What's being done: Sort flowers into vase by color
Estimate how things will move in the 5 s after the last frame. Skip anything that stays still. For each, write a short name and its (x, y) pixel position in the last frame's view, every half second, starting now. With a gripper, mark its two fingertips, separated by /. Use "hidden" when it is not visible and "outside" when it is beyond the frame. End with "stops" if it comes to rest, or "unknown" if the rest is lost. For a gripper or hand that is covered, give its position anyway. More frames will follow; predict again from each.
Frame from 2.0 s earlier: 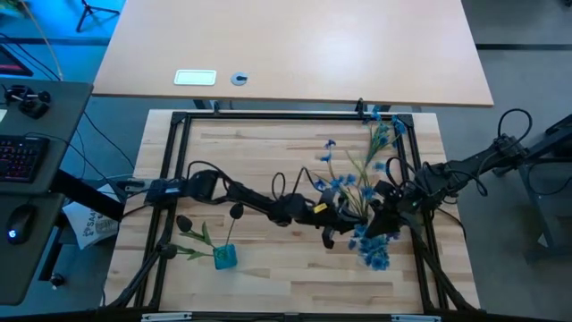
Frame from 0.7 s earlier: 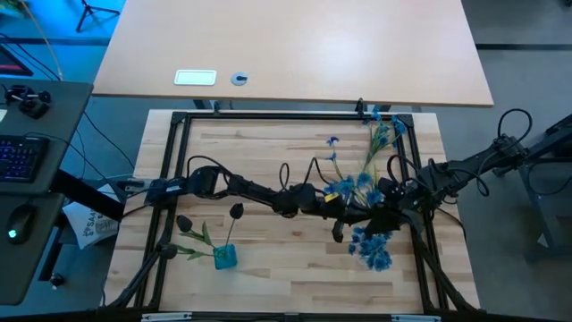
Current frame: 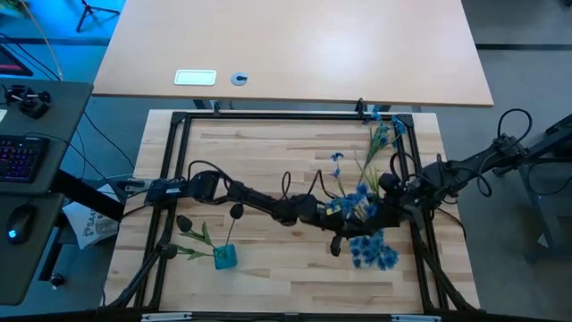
blue flower bunch: (357, 197) (355, 198) (355, 201) (355, 203) (357, 207) (363, 200) (367, 199) (371, 198) (373, 206) (375, 216) (375, 222)
robot's left gripper: (376, 232)/(376, 233) (374, 234)/(374, 234) (375, 235)/(375, 235) (374, 239)/(374, 239) (372, 238)/(371, 245) (370, 229)/(367, 242) (361, 207)/(359, 221) (363, 187)/(362, 199) (365, 201)/(364, 209) (365, 217)/(364, 218) (359, 231)/(359, 231)
robot's right gripper: (363, 228)/(363, 228) (361, 223)/(361, 223) (360, 221)/(360, 221) (360, 221)/(360, 221) (365, 209)/(365, 209) (382, 187)/(382, 187) (377, 192)/(377, 192) stops

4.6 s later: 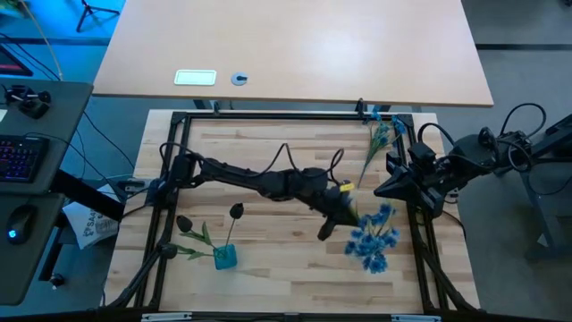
blue flower bunch: (380, 140) (380, 140) (380, 140) (380, 140) (380, 140) (380, 140) (380, 140) (370, 137) (345, 135) (349, 152) (411, 151)
robot's left gripper: (362, 225)/(362, 225) (360, 229)/(359, 230) (351, 223)/(347, 234) (323, 154)/(322, 167) (301, 151)/(299, 160) (287, 164)/(285, 172) (288, 156)/(287, 164) (287, 153)/(288, 160) (287, 157)/(287, 166) (288, 157)/(287, 165) (316, 148)/(319, 154)
robot's right gripper: (374, 194)/(374, 194) (373, 192)/(373, 192) (374, 192)/(374, 192) (367, 152)/(367, 152) (371, 123)/(372, 123) (369, 156)/(380, 157) (367, 155)/(377, 157) (368, 154)/(372, 154) (340, 159)/(341, 159) (350, 180)/(350, 180) (377, 184)/(377, 184)

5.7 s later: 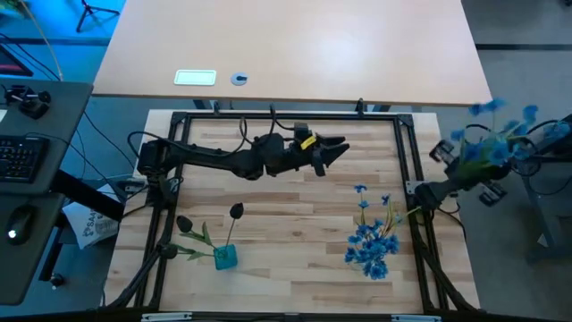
blue flower bunch: (493, 149) (457, 184) (493, 187) (480, 213) (451, 236) (422, 259) (405, 267) (401, 265) (402, 263) (391, 258) (393, 258)
robot's left gripper: (345, 139)/(349, 145) (346, 145)/(350, 151) (346, 143)/(350, 149) (347, 145)/(350, 151) (347, 145)/(350, 151) (348, 150)/(351, 159) (351, 172)/(355, 182) (353, 190)/(357, 201) (353, 181)/(358, 191) (354, 175)/(358, 185) (354, 180)/(357, 191)
robot's right gripper: (447, 179)/(447, 179) (446, 218)/(446, 218) (464, 234)/(464, 234) (445, 258)/(445, 258) (404, 258)/(404, 258) (392, 273)/(392, 273) (385, 275)/(385, 275) (378, 272)/(378, 272) (393, 274)/(393, 274) (365, 266)/(365, 266) (373, 271)/(373, 271)

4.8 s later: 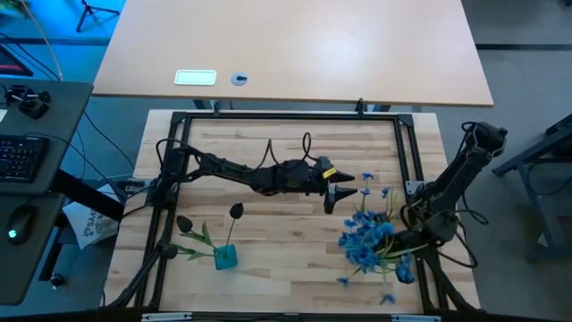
blue flower bunch: (375, 214) (376, 214) (374, 213) (369, 213) (365, 212) (365, 212) (363, 213) (359, 210) stops
blue flower bunch: (381, 253) (405, 249) (412, 231) (405, 229) (396, 228) (397, 226) (393, 227) (394, 225) (400, 224) (400, 223) (381, 228)
robot's left gripper: (355, 179)/(357, 190) (354, 180)/(357, 191) (354, 185)/(356, 197) (348, 205)/(350, 218) (354, 213)/(356, 225) (347, 226)/(347, 239) (350, 238)/(349, 246) (349, 243)/(349, 243) (349, 241)/(349, 241) (352, 239)/(352, 239) (352, 237)/(352, 237)
robot's right gripper: (362, 260)/(362, 260) (393, 262)/(393, 262) (386, 241)/(386, 241) (379, 241)/(379, 241) (370, 243)/(370, 243) (371, 241)/(371, 241) (369, 245)/(369, 245) (368, 242)/(368, 242) (373, 236)/(373, 236) (374, 238)/(374, 238) (361, 242)/(361, 242)

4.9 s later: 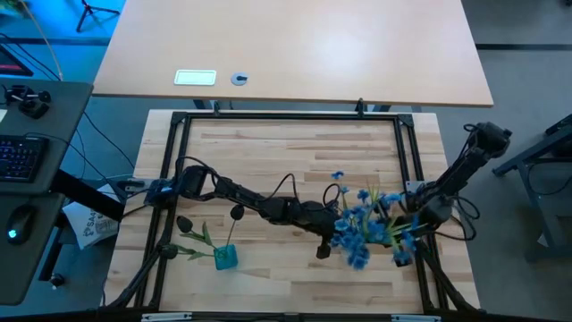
blue flower bunch: (357, 210) (358, 212) (357, 214) (355, 216) (354, 217) (352, 221) (351, 221) stops
blue flower bunch: (385, 226) (362, 233) (360, 236) (358, 239) (357, 241) (356, 249) (363, 244) (370, 239) (373, 238) stops
blue flower bunch: (355, 245) (345, 245) (345, 248) (346, 250) (346, 253) (346, 259) (349, 258) stops
robot's left gripper: (352, 238)/(352, 238) (352, 233)/(352, 233) (352, 233)/(352, 233) (353, 231)/(353, 231) (355, 217)/(355, 217) (356, 215)/(356, 215) (356, 213)/(356, 213) (356, 212)/(356, 212) (356, 202)/(356, 202) (340, 155)/(340, 155) (320, 151)/(320, 151)
robot's right gripper: (364, 241)/(364, 241) (352, 247)/(352, 247) (355, 244)/(355, 244) (357, 246)/(357, 246) (352, 254)/(352, 254) (354, 259)/(353, 258) (355, 262)/(351, 253) (363, 258)/(355, 244) (389, 237)/(377, 222) (401, 191)/(395, 174) (374, 173)/(374, 171)

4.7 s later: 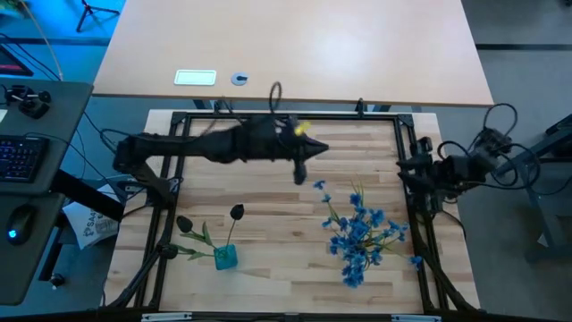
robot's left gripper: (329, 146)/(329, 146) (302, 154)/(302, 154) (252, 156)/(252, 156) (239, 162)/(239, 162) stops
robot's right gripper: (397, 175)/(396, 164) (350, 162)/(350, 161) (338, 146)/(338, 146) (357, 163)/(357, 163) (366, 188)/(366, 188) (365, 187)/(365, 187) (369, 191)/(369, 191) (368, 193)/(368, 193) (361, 190)/(361, 190) stops

